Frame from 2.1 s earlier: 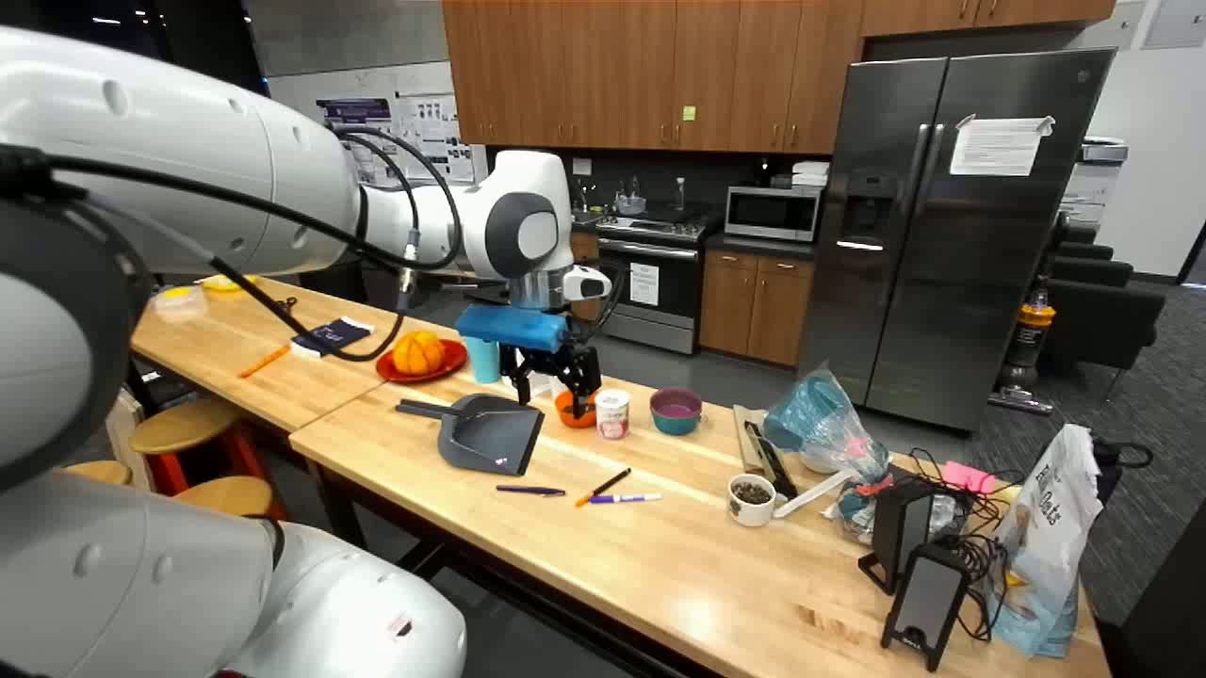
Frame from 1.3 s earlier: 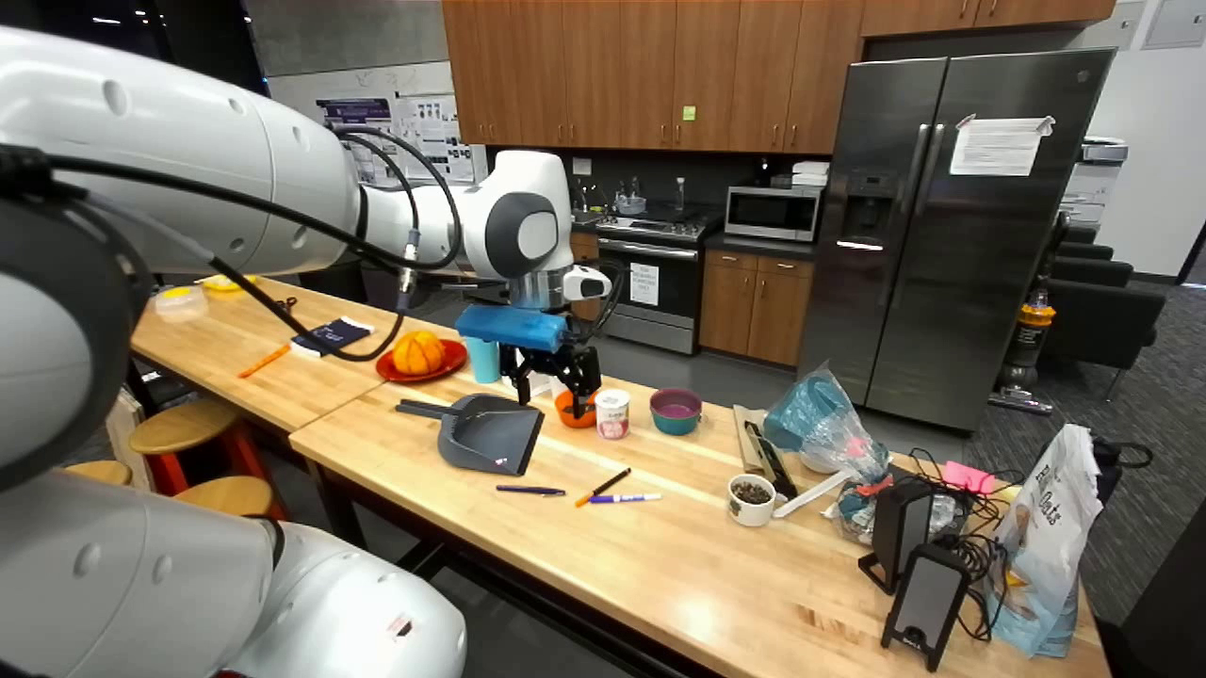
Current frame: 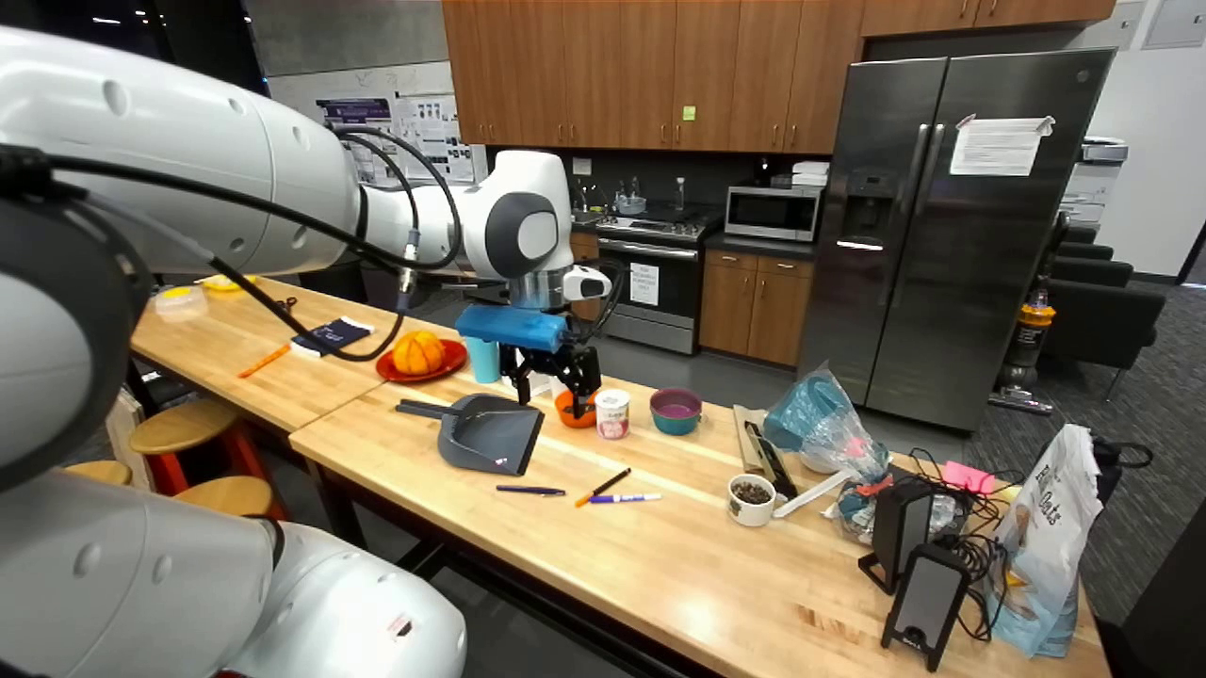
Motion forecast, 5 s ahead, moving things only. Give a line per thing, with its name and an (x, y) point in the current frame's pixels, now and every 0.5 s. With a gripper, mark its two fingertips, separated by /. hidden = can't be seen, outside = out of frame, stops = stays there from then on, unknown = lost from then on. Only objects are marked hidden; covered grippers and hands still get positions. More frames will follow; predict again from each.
gripper: (579, 418)/(529, 406) (580, 417)/(530, 405) (620, 409)/(568, 400) (658, 427)/(607, 414) (663, 458)/(621, 433) (649, 483)/(617, 452) (655, 489)/(627, 454) (660, 495)/(637, 458) (663, 501)/(644, 462) (651, 519)/(632, 480) (653, 515)/(635, 476)

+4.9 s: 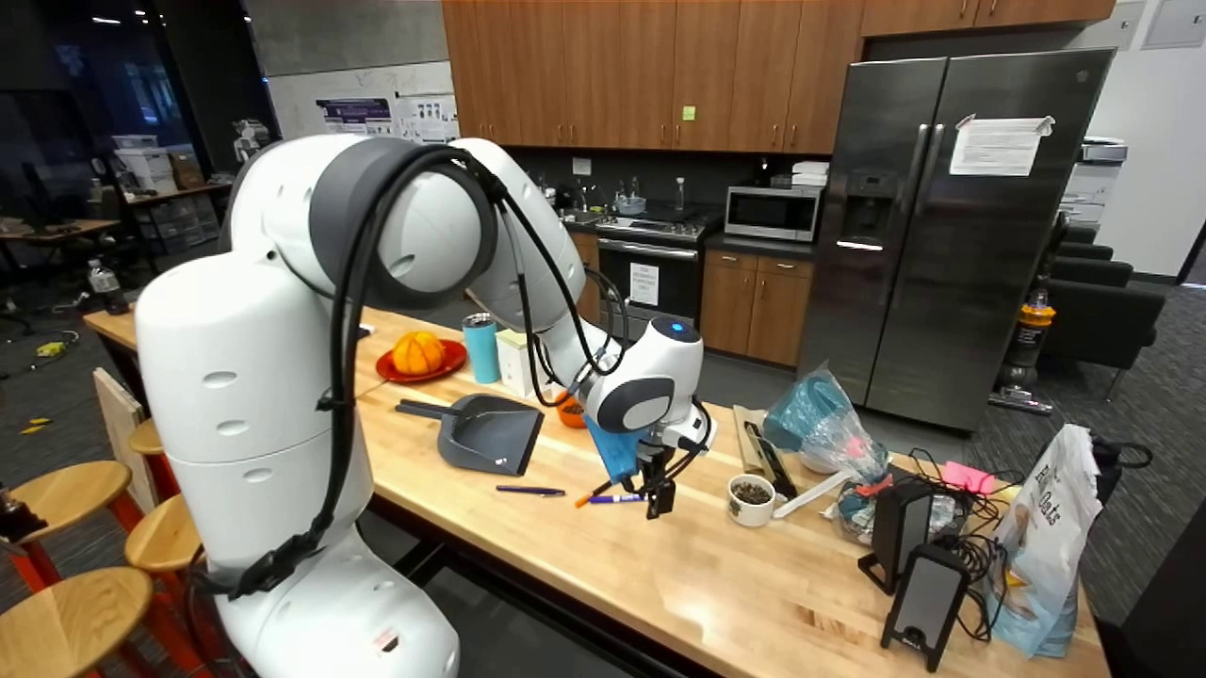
white pen with purple cap: (626, 499) (626, 499) (626, 499) (626, 499) (626, 500) (626, 502) (624, 503) (610, 492) (594, 469) (581, 453) (562, 444)
gripper: (652, 517)/(633, 478) (654, 512)/(641, 473) (635, 517)/(626, 480) (626, 516)/(620, 481) (624, 517)/(620, 487) (626, 515)/(624, 499) (622, 507)/(622, 502) (610, 503)/(609, 499) (596, 477)/(593, 473) (583, 460)/(581, 456) (565, 449)/(562, 446)

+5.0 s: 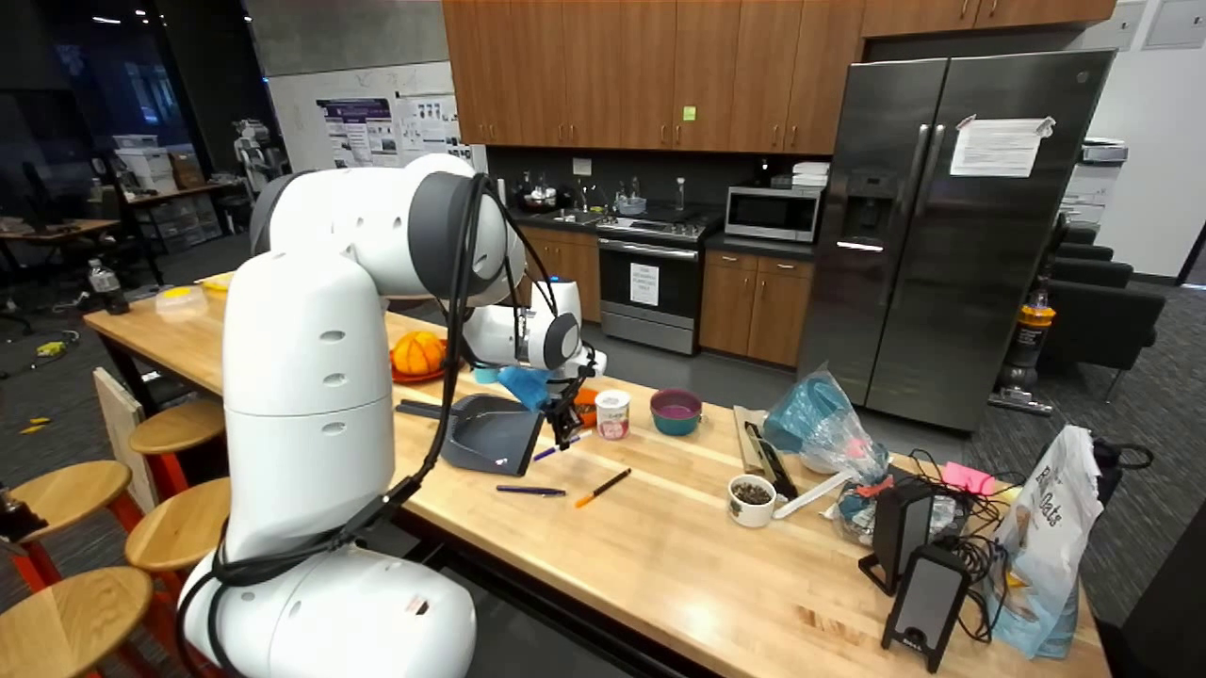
white pen with purple cap: (562, 444) (542, 444) (522, 443) (510, 442) (503, 441) (496, 439) (486, 437) (486, 435) (479, 429) stops
gripper: (565, 449)/(562, 446) (546, 451)/(542, 449) (526, 446)/(522, 445) (524, 440)/(520, 439) (524, 430)/(519, 429) (506, 437)/(501, 437) (493, 442)/(488, 441) (509, 443)/(484, 441) (524, 441)/(488, 437) (539, 429)/(503, 425) (586, 430)/(552, 420)

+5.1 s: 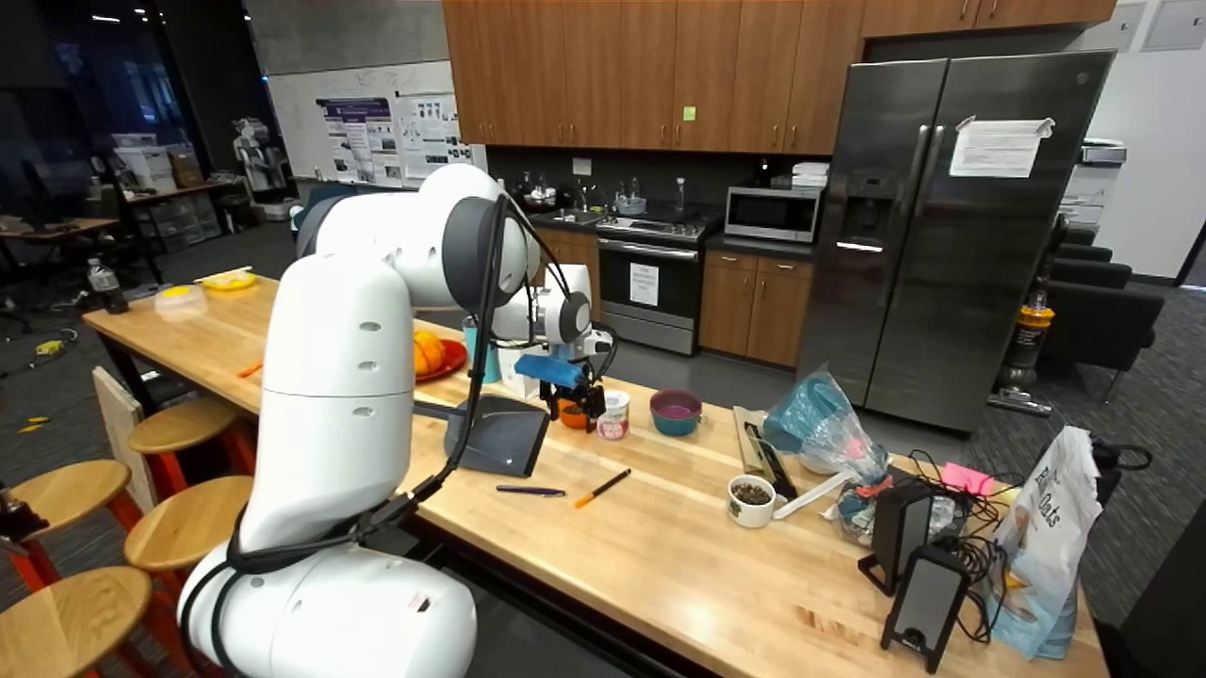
gripper: (590, 432)/(557, 421) (613, 451)/(585, 432) (620, 475)/(594, 453) (624, 489)/(599, 465) (625, 496)/(600, 472) (627, 501)/(601, 476) (625, 509)/(602, 488) (617, 503)/(610, 497) (615, 501)/(610, 497) (621, 491)/(600, 476) (623, 489)/(592, 468)

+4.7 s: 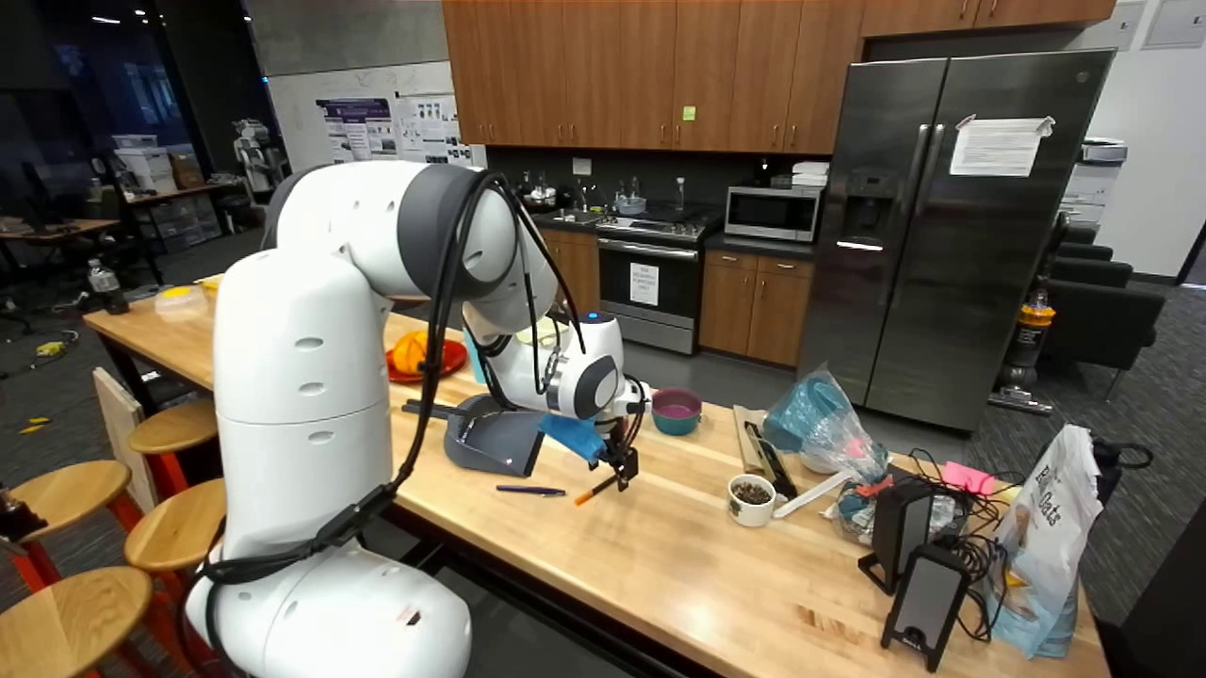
gripper: (623, 489)/(596, 470) (623, 490)/(592, 469) (623, 499)/(592, 478) (616, 502)/(599, 491) (607, 498)/(607, 498) (609, 489)/(602, 484) (612, 482)/(588, 468) (617, 489)/(585, 470) (619, 499)/(588, 479) stops

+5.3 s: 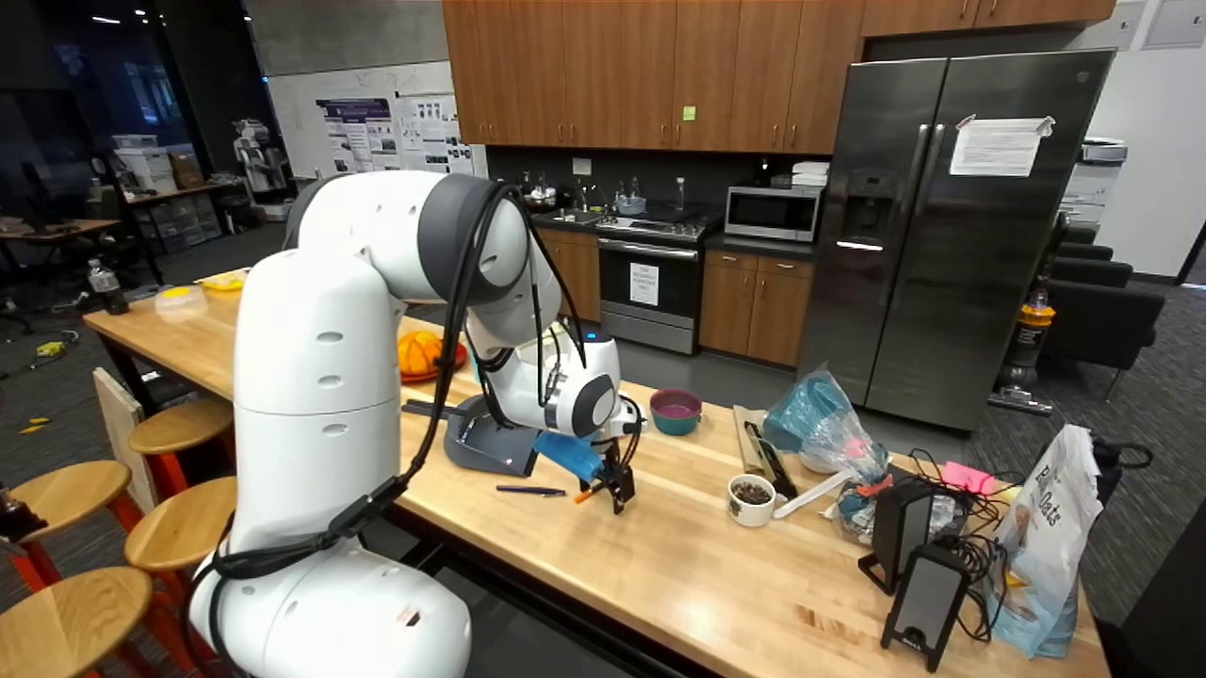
black pen with orange cap: (603, 486) (612, 491) (611, 489) (608, 480) (596, 463) (575, 457) (556, 455) (539, 452) (525, 448) (525, 450) (556, 463)
gripper: (619, 511)/(587, 491) (606, 504)/(590, 494) (601, 499)/(597, 496) (603, 495)/(598, 493) (592, 474)/(587, 472) (572, 468)/(566, 466) (555, 466)/(549, 466) (540, 462)/(534, 463) (529, 457)/(523, 458) (523, 456)/(517, 457) (555, 459)/(532, 462)

